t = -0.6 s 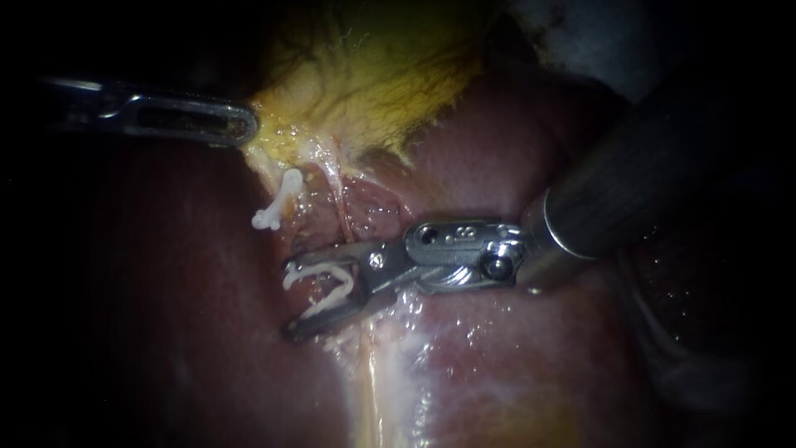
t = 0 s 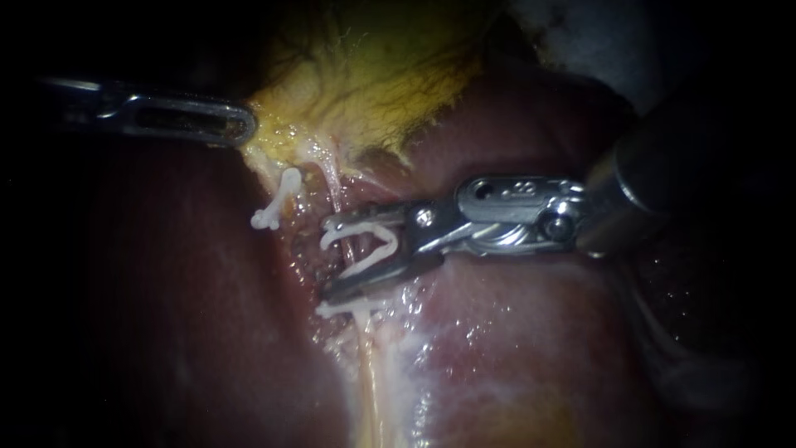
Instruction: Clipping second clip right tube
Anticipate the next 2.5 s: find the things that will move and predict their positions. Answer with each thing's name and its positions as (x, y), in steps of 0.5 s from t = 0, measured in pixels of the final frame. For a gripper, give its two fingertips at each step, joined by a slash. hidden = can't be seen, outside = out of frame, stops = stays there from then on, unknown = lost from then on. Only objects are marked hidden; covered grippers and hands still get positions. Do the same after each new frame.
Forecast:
white surgical clip: (361, 246) (397, 233) (377, 262) (354, 274) (344, 274) (336, 276)
right gripper: (325, 225)/(320, 301) (364, 215)/(356, 276) (341, 253)/(347, 302) (312, 269)/(321, 310) (300, 273)/(307, 306) (291, 283)/(298, 303)

